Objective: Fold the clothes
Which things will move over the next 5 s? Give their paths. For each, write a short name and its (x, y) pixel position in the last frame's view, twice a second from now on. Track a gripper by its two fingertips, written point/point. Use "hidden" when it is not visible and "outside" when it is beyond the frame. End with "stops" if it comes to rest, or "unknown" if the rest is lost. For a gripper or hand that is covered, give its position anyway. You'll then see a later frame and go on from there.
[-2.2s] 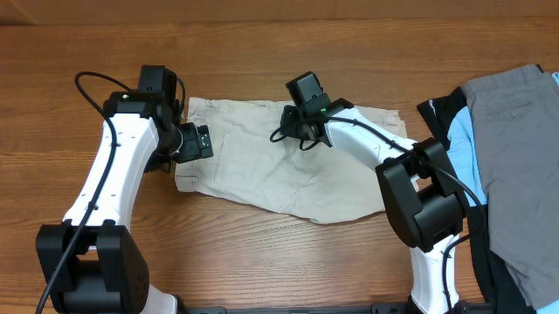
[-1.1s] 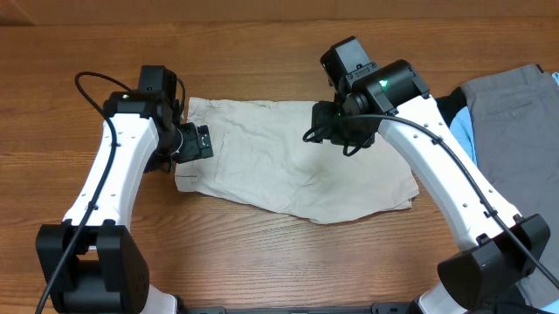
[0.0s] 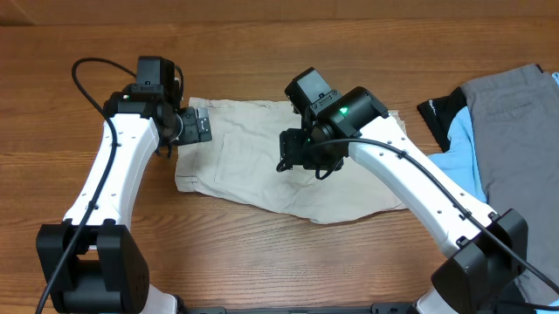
beige shorts: (297, 157) (297, 157) (297, 157) (297, 158) (291, 155) (288, 154) (288, 154) stops
robot's left gripper: (161, 138)/(203, 130) (179, 148)/(216, 142) (196, 146)/(213, 143) (206, 148)/(208, 147) (201, 127)/(202, 127) (210, 118)/(212, 118) (209, 118)/(211, 117) (204, 120)/(206, 120) (212, 120)/(214, 119) (224, 120)/(226, 120) (220, 116)/(222, 116)
robot's right gripper: (283, 163)/(312, 164) (280, 159)/(308, 160) (278, 157)/(307, 158) (292, 153)/(292, 153) (291, 180)/(291, 180) (280, 186)/(281, 186) (265, 200)/(265, 200) (285, 163)/(285, 163) (262, 173)/(262, 173) (284, 153)/(284, 153) (273, 134)/(273, 134)

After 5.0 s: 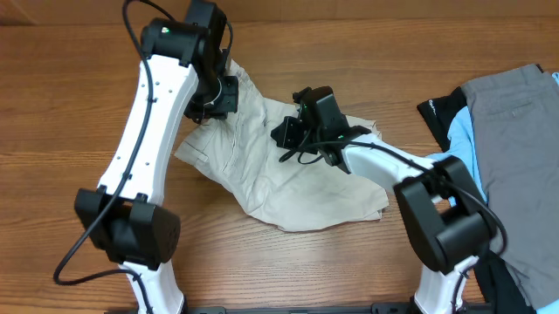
beige shorts: (287, 159) (287, 159) (290, 158) (297, 158) (309, 161) (319, 164) (322, 169) (324, 172) stops
robot's left gripper: (220, 116)/(222, 116) (219, 116)/(222, 116) (225, 114)/(228, 114) (249, 116)/(252, 116) (275, 121)/(277, 121) (309, 128)/(311, 128) (325, 143)/(327, 143) (327, 109)/(345, 107) (323, 115)/(323, 115) (343, 136)/(343, 136) (340, 128)/(342, 128)
robot's right gripper: (273, 134)/(273, 134) (273, 145)/(273, 145) (352, 160)/(352, 160) (367, 195)/(367, 195) (367, 207)/(367, 207) (367, 207)/(367, 208) (367, 208)/(367, 208) (385, 184)/(398, 191) (356, 184)/(356, 184) (354, 218)/(354, 218) (363, 215)/(363, 215)

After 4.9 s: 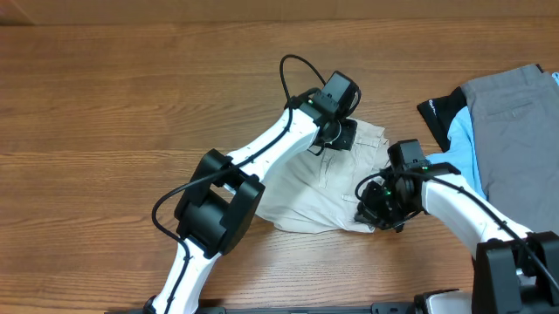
beige shorts: (324, 174) (324, 171) (324, 170) (324, 170) (321, 170) (324, 171) (325, 171) (332, 172) (340, 172) (341, 172) (346, 171)
robot's left gripper: (342, 137)/(342, 137) (269, 96)/(290, 96) (235, 113)/(259, 111) (235, 122)/(258, 121) stops
robot's right gripper: (358, 218)/(358, 218) (363, 167)/(376, 171) (360, 160)/(374, 163) (358, 162)/(371, 166) (359, 171)/(367, 174) (355, 170)/(371, 175) (364, 174)/(364, 174) (381, 175)/(381, 175) (389, 175)/(405, 182) (386, 144)/(387, 145) (397, 167)/(397, 167)

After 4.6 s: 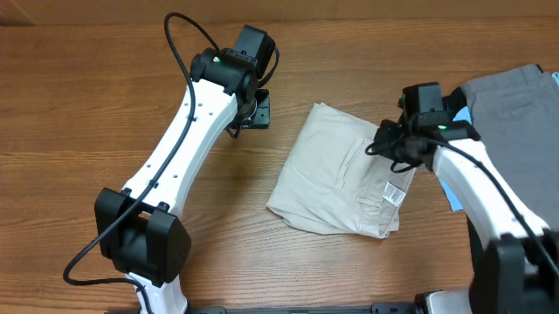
beige shorts: (341, 172) (347, 171) (353, 170) (354, 170) (354, 170) (355, 173) (355, 173) (355, 173) (345, 170) (307, 161) (302, 160)
robot's left gripper: (233, 121)/(257, 120) (234, 121)/(257, 120) (242, 119)/(258, 119) (342, 159)/(342, 159) (379, 209)/(379, 209) (375, 236)/(375, 236) (386, 186)/(386, 186) (320, 199)/(320, 199) (303, 201)/(303, 201) (206, 139)/(229, 134) (230, 133)/(247, 130)
robot's right gripper: (381, 144)/(382, 145) (398, 165)/(398, 165) (393, 164)/(398, 167) (469, 128)/(506, 161) stops

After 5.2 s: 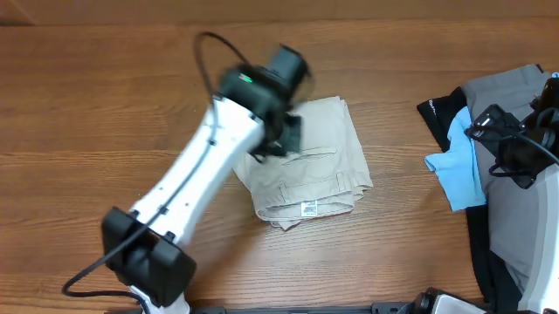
beige shorts: (300, 160) (300, 160) (297, 155) (295, 149) (294, 145) (293, 145) (293, 145) (295, 145) (215, 102) (128, 77) (105, 81)
robot's left gripper: (284, 152)/(284, 152) (313, 219)/(313, 219) (295, 217)/(295, 217) (267, 195)/(267, 195) (235, 151)/(279, 152) (226, 164)/(266, 164) (233, 174)/(272, 171) (260, 172)/(263, 172) (187, 129)/(190, 129) (100, 105)/(104, 105) (43, 114)/(87, 105)

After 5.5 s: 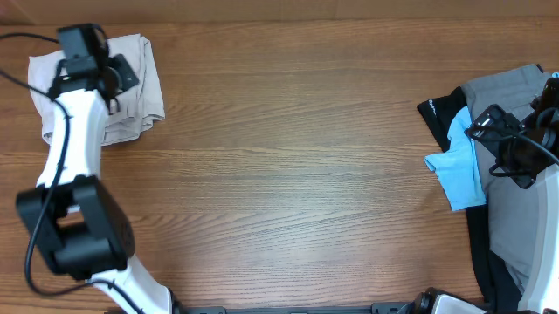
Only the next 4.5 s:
beige shorts: (96, 91) (94, 91) (90, 94) (85, 96) stops
robot's left gripper: (122, 80)/(122, 80) (152, 120)/(152, 120) (136, 137)/(136, 137) (132, 143)/(132, 143) (140, 114)/(169, 101) (136, 120)/(175, 102) stops
robot's right gripper: (471, 129)/(508, 162) (471, 129)/(508, 162) (471, 129)/(508, 162) (471, 129)/(508, 162) (471, 129)/(508, 162) (471, 129)/(508, 162) (471, 129)/(508, 162) (476, 127)/(515, 161) (469, 185)/(521, 197) (488, 271)/(540, 268)

